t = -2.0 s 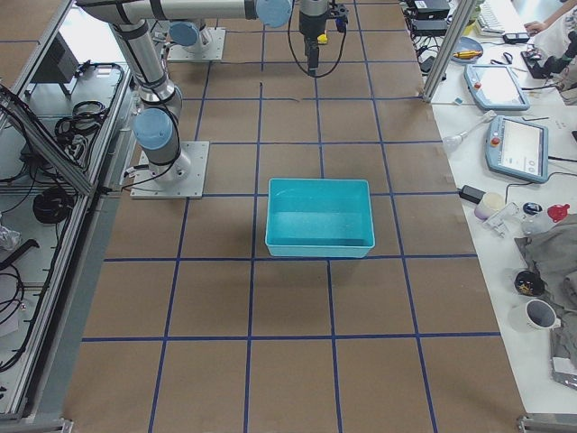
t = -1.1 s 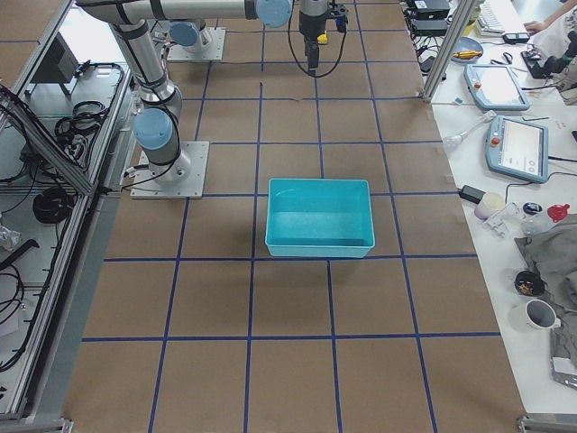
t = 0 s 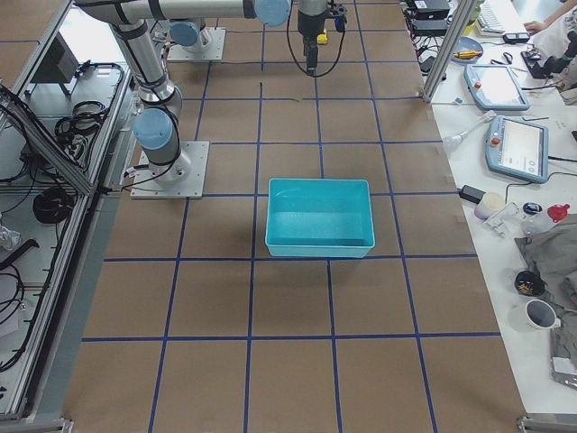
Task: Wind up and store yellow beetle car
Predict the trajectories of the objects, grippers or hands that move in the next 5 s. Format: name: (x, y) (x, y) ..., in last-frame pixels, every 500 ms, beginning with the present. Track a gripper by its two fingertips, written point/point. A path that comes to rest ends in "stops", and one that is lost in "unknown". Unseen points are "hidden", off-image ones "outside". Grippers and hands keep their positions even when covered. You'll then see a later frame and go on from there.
robot's left gripper: outside outside outside outside outside (316, 1)/(328, 8) (312, 15)/(328, 19) (312, 23)/(330, 25) (313, 28)/(331, 30) (314, 33)/(331, 34) (314, 33)/(331, 34)
robot's right gripper: (307, 57)/(310, 75) (307, 57)/(310, 75) (307, 56)/(310, 75) (307, 56)/(310, 75) (307, 60)/(309, 78) (306, 59)/(308, 77) (300, 59)/(302, 77) (298, 63)/(300, 81) (301, 62)/(303, 80) (306, 61)/(308, 79) (308, 57)/(310, 76)

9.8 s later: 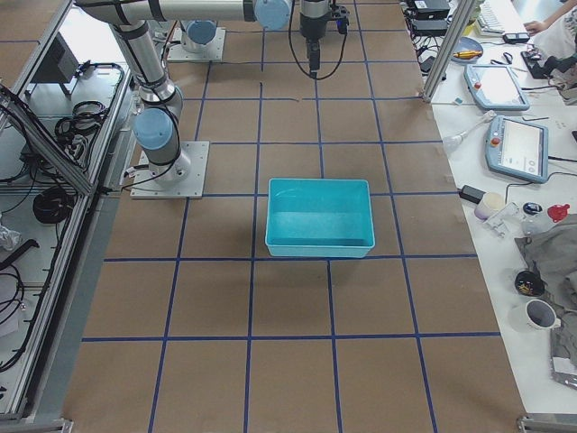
yellow beetle toy car: hidden hidden hidden hidden hidden hidden hidden (320, 50) (321, 82) (322, 113) (322, 127)
robot's left gripper: (315, 29)/(324, 29) (315, 29)/(324, 29) (315, 28)/(324, 28) (315, 27)/(323, 27) (314, 25)/(322, 25) (314, 25)/(322, 25) (310, 22)/(323, 22) (309, 19)/(326, 20) (309, 19)/(326, 20) (311, 15)/(328, 16) (319, 3)/(337, 5)

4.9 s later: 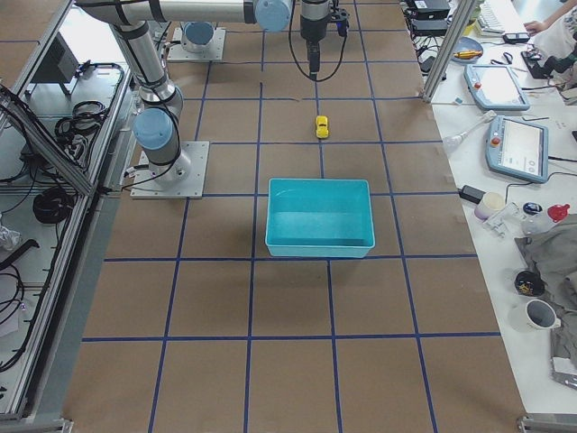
yellow beetle toy car: (322, 127) (322, 127) (322, 127) (322, 127) (322, 127) (322, 127) (322, 127) (322, 127) (324, 126) (329, 122) (334, 119)
robot's left gripper: (318, 5)/(336, 6) outside outside outside outside outside outside stops
robot's right gripper: (311, 61)/(313, 79) (315, 69)/(318, 87) (319, 77)/(331, 93) (317, 91)/(336, 102) (316, 101)/(337, 108) (309, 110)/(331, 115) (310, 116)/(331, 119) (311, 119)/(332, 122) (310, 123)/(330, 125) (316, 126)/(327, 127) (325, 117)/(336, 117)

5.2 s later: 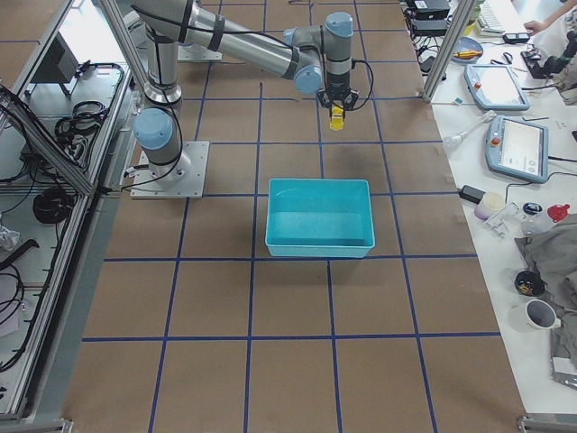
yellow beetle toy car: (336, 117) (336, 150) (336, 183) (333, 203) (328, 210) (324, 216) (326, 219) stops
robot's right gripper: (332, 118)/(344, 119) (349, 147)/(363, 147) (338, 190)/(352, 190) (321, 204)/(335, 203) (318, 212)/(330, 212) (315, 213)/(330, 213) (312, 206)/(339, 207) (310, 180)/(338, 188) (313, 137)/(328, 155) (317, 94)/(322, 112) (305, 69)/(309, 86)

